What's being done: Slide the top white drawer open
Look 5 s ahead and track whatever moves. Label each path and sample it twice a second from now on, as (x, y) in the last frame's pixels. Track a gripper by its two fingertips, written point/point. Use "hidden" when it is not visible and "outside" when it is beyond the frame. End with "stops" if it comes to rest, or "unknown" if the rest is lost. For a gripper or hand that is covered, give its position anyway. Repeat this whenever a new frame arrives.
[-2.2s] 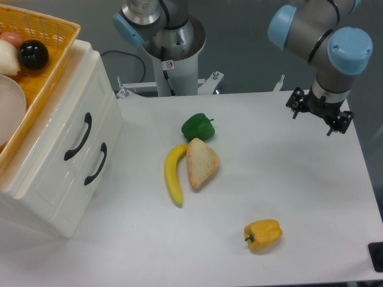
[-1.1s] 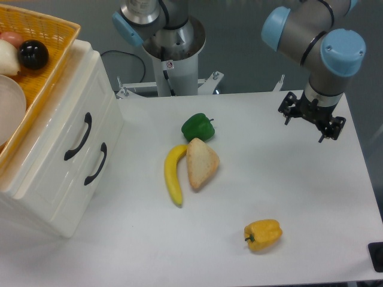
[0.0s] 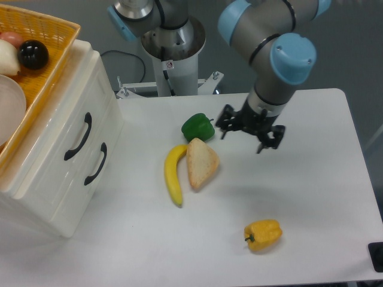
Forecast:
gripper: (259, 150)/(226, 137) (209, 156)/(176, 143) (172, 158)/(138, 144) (140, 158)/(106, 142) (121, 153)/(88, 135) (115, 151)/(84, 133) (114, 151)/(82, 132) (112, 152)/(80, 133) (111, 153)/(80, 134) (112, 155)/(81, 137) (113, 155)/(82, 137)

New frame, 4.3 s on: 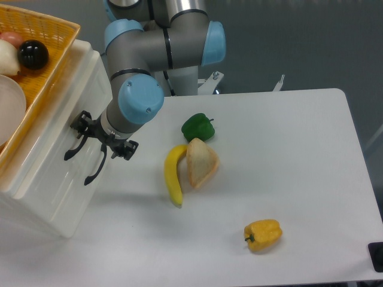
white drawer with black handle: (33, 129) (33, 129) (33, 129) (34, 130) (39, 131) (43, 132) (48, 133) (54, 134) (58, 135) (63, 136) (67, 138)
gripper: (112, 154)/(81, 136) (113, 155)/(82, 137) (113, 158)/(82, 139) (115, 157)/(84, 139) (120, 158)/(89, 139) (124, 160)/(93, 142) (130, 161)/(99, 143) (136, 161)/(105, 145) (142, 164)/(110, 148) (147, 165)/(114, 149) (152, 165)/(119, 150)

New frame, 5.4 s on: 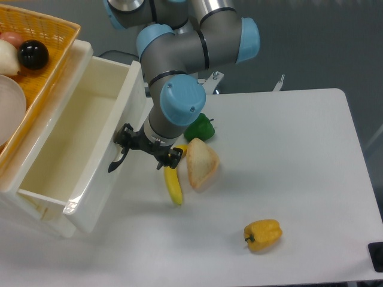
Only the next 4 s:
white drawer with black handle: (72, 139) (78, 140) (83, 141) (86, 142) stops
gripper: (157, 166)/(124, 151) (163, 167)/(131, 153) (169, 167)/(136, 153) (174, 167)/(141, 153) (175, 167)/(143, 153) (175, 167)/(143, 153) (189, 166)/(155, 153) (236, 175)/(204, 157) (292, 174)/(263, 153)

